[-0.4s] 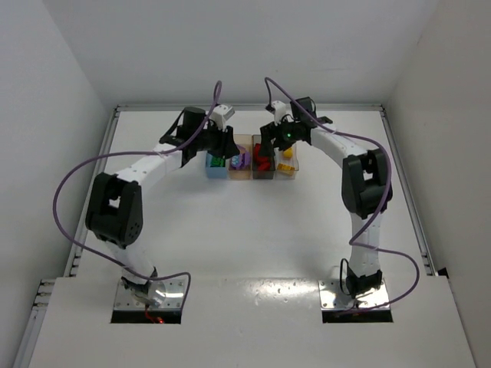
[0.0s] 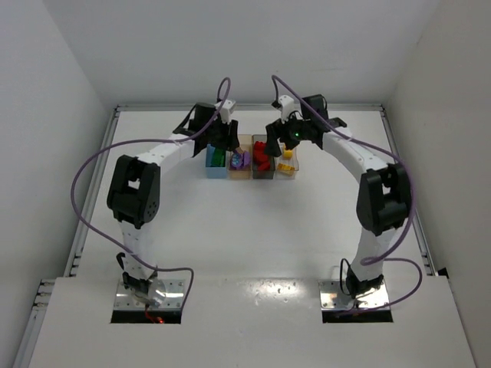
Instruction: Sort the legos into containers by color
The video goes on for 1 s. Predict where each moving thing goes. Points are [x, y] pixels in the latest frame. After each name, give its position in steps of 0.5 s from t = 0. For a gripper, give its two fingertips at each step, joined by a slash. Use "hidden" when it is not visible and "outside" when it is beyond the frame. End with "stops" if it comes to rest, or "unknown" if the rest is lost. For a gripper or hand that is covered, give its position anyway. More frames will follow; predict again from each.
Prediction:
robot's left gripper: [227, 140]/[238, 144] [222, 135]/[236, 140] [177, 157]/[201, 160]
robot's right gripper: [265, 152]/[280, 140] [285, 157]/[303, 144] [315, 169]/[337, 161]

